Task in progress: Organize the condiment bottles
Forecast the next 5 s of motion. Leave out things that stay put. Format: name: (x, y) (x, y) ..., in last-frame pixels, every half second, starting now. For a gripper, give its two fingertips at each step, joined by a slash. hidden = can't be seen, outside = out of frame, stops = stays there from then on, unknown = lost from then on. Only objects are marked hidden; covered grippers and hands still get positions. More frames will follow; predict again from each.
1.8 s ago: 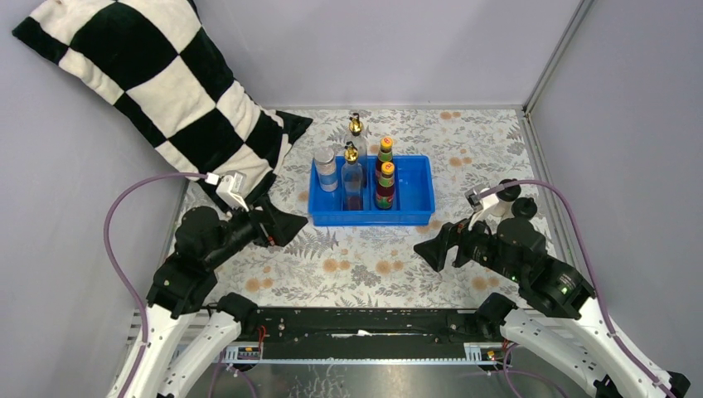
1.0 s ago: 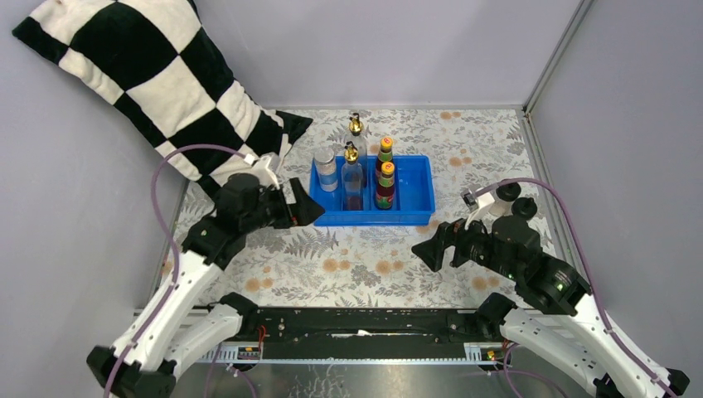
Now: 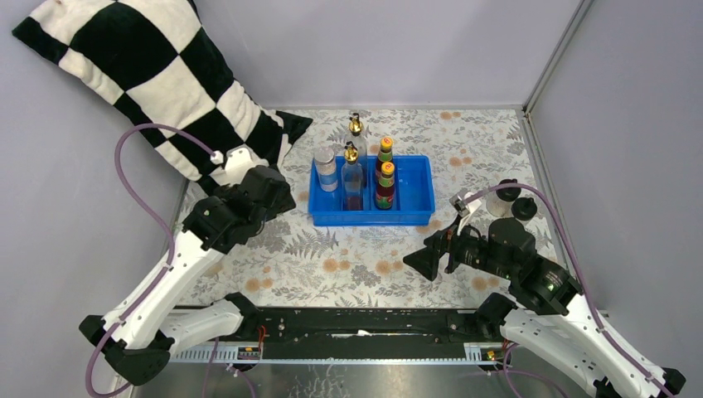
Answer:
clear jar with beige powder: (204, 254) (204, 254) (204, 254) (204, 254) (204, 254) (204, 253) (214, 241) (269, 216) (287, 187) (300, 177) (315, 192)
robot's left gripper: (251, 209)/(283, 195) (227, 233)/(257, 213) (196, 247)/(219, 220) (181, 254)/(199, 225) (175, 260)/(191, 231) (180, 253)/(192, 232) (187, 241)/(202, 221) (250, 202)/(272, 194) (267, 184)/(291, 178) (278, 165)/(303, 162) (296, 174)/(320, 173)
robot's right gripper: (403, 257)/(423, 240) (403, 265)/(419, 246) (402, 267)/(418, 249) (402, 271)/(417, 253) (400, 270)/(415, 253) (399, 270)/(415, 253) (398, 271)/(414, 254) (395, 268)/(412, 253) (395, 264)/(412, 252) stops

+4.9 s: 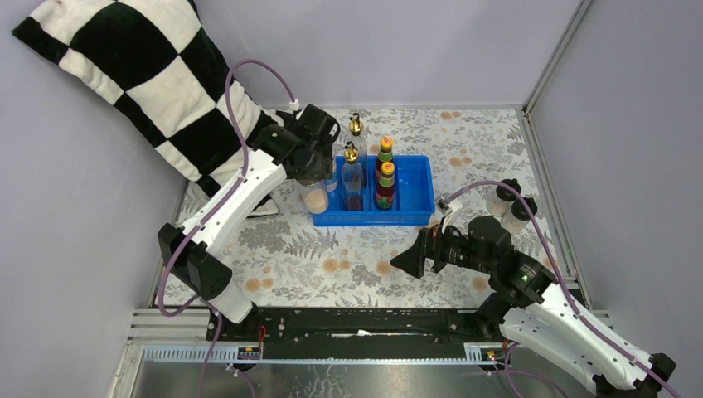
robot's left gripper: (295, 174)/(320, 173) (304, 168)/(328, 167) (308, 176)/(331, 176) (310, 180)/(332, 179) (305, 177)/(335, 176) (290, 161)/(323, 157) (267, 197)/(299, 193) (275, 213)/(304, 212) (281, 221)/(308, 220) (286, 217)/(313, 217) (285, 215)/(312, 216)
robot's right gripper: (391, 260)/(409, 249) (391, 261)/(409, 250) (392, 262)/(409, 250) (392, 263)/(410, 251) (392, 264)/(410, 252) (392, 264)/(410, 253) (393, 252)/(415, 240) (400, 246)/(425, 235) (401, 247)/(426, 235) (401, 243)/(427, 232) (394, 212)/(425, 203)

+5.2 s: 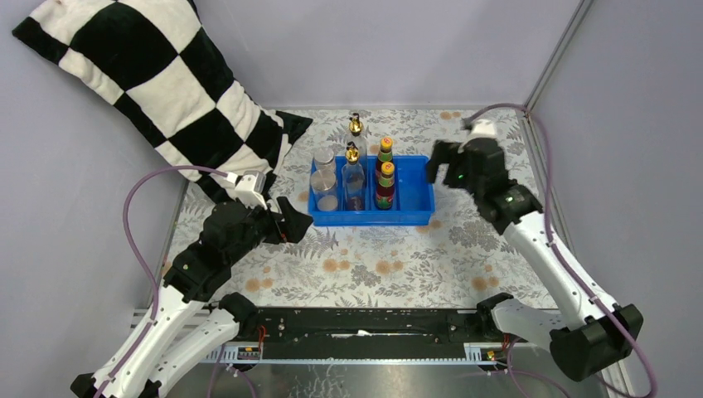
black-capped shaker bottle: hidden (503, 197) (503, 197) (503, 197) (497, 195) (485, 192) (473, 188) (464, 174) (438, 162) (413, 171) (413, 178)
robot's right gripper: (429, 165)/(461, 167) (492, 162)/(523, 176) (497, 183)/(526, 200) (495, 180)/(521, 196) (494, 188)/(515, 201) (496, 186)/(514, 198) (452, 187)/(472, 191) (457, 170)/(480, 174) (433, 141)/(456, 142) (410, 143)/(420, 143) (405, 164)/(420, 162)

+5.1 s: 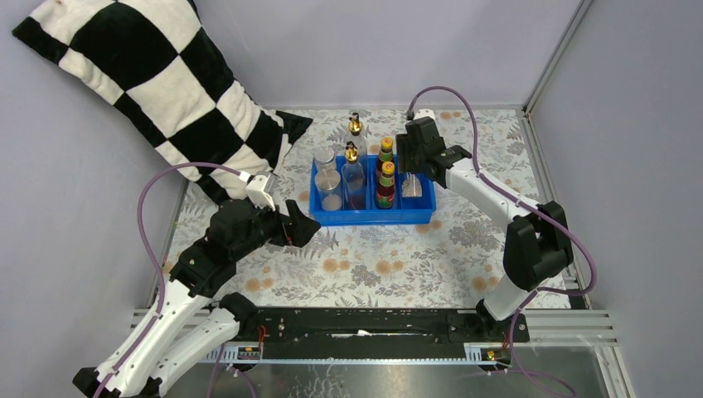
black-capped shaker bottle: (412, 178) (412, 177) (411, 174) (410, 172) (410, 171) (409, 155) (404, 150) (408, 167) (410, 170) (412, 170) hidden
robot's right gripper: (402, 164)/(423, 162) (401, 176)/(421, 172) (399, 169)/(420, 166) (398, 164)/(418, 163) (402, 168)/(422, 166) (402, 150)/(422, 148) (396, 145)/(417, 143) (399, 154)/(424, 153) (410, 140)/(440, 142) (422, 142)/(442, 142) (413, 186)/(429, 184)

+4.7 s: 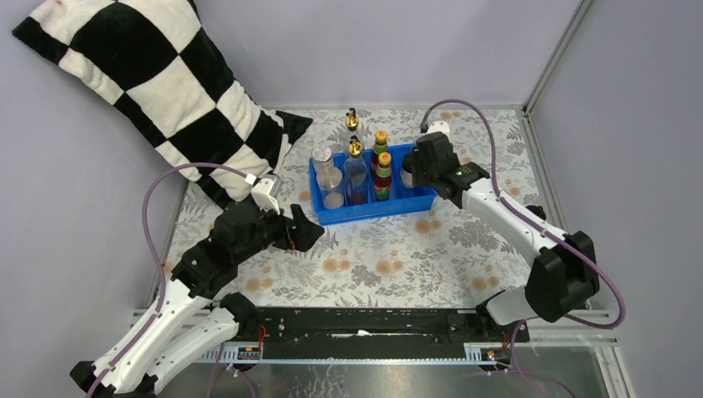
black-capped shaker bottle: (412, 170) hidden hidden (408, 158) (408, 157) (409, 157) (409, 158) (411, 160) (412, 162) (414, 164) (417, 169)
robot's right gripper: (419, 175)/(438, 173) (407, 183)/(421, 181) (407, 173)/(420, 172) (404, 164)/(418, 163) (416, 179)/(431, 179) (423, 187)/(433, 187) (426, 190)/(436, 191) (426, 193)/(437, 193) (419, 191)/(432, 191) (420, 196)/(433, 197) (420, 203)/(432, 203)

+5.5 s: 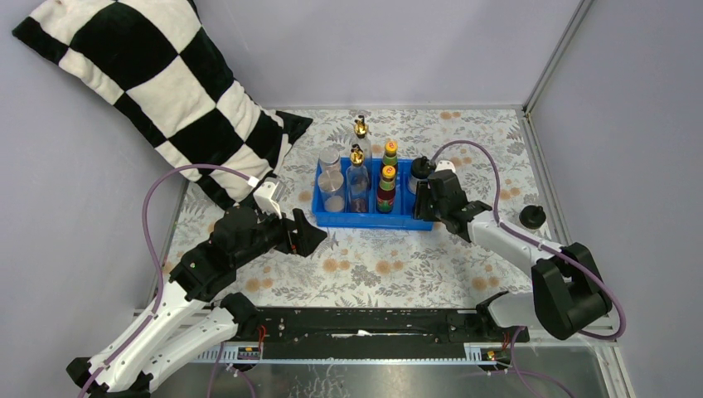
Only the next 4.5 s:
black-capped shaker bottle: (527, 223) (527, 223) (527, 223) (527, 223) (527, 223) (524, 223) (523, 222) (517, 214) (501, 196) (477, 197)
robot's right gripper: (414, 210)/(426, 210) (435, 187)/(465, 192) (482, 204)/(512, 222) (509, 221)/(533, 245) (513, 218)/(535, 242) (518, 204)/(540, 226) (523, 208)/(541, 228) (522, 206)/(538, 222) (497, 191)/(516, 203) (458, 185)/(480, 191)

